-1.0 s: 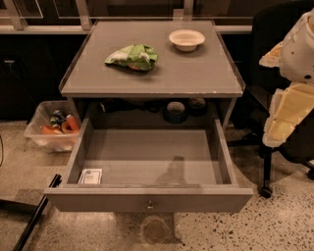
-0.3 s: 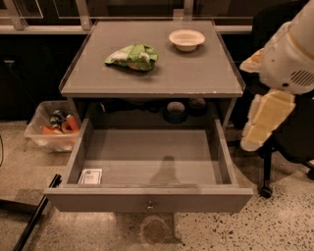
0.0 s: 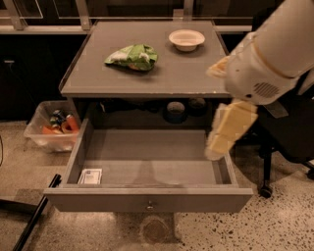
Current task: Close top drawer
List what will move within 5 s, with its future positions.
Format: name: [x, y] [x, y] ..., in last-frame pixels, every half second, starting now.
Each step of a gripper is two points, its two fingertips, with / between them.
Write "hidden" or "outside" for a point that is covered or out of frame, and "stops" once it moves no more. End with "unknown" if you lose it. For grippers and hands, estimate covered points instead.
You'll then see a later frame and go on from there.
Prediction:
grey top drawer: [151, 162] [151, 162] [151, 162] [151, 162] [151, 162] [151, 162] [151, 162] [151, 162] [151, 162] [151, 155] [152, 144]
robot gripper with yellow fingers: [211, 156]/[207, 73] [154, 170]/[156, 83] [134, 175]/[138, 86] [127, 180]/[133, 100] [121, 185]/[128, 116] [110, 197]/[118, 131] [108, 204]/[118, 141] [111, 206]/[122, 147] [113, 203]/[125, 146] [115, 192]/[125, 140] [119, 174]/[128, 133]

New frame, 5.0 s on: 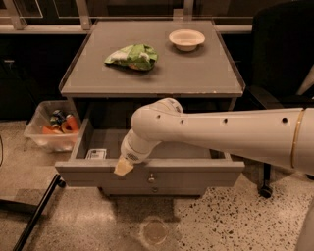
grey top drawer: [152, 144] [152, 138] [152, 136] [152, 134] [152, 133] [152, 133] [152, 133] [152, 133] [152, 131] [152, 128] [152, 122]
robot gripper with yellow fingers: [119, 174]/[128, 133] [120, 165]/[128, 127] [120, 160]/[128, 123] [122, 153]/[130, 119] [127, 142]/[134, 116] [123, 151]/[131, 125] [119, 159]/[128, 133] [115, 161]/[123, 134] [115, 160]/[123, 132] [121, 159]/[129, 126] [124, 162]/[133, 125]

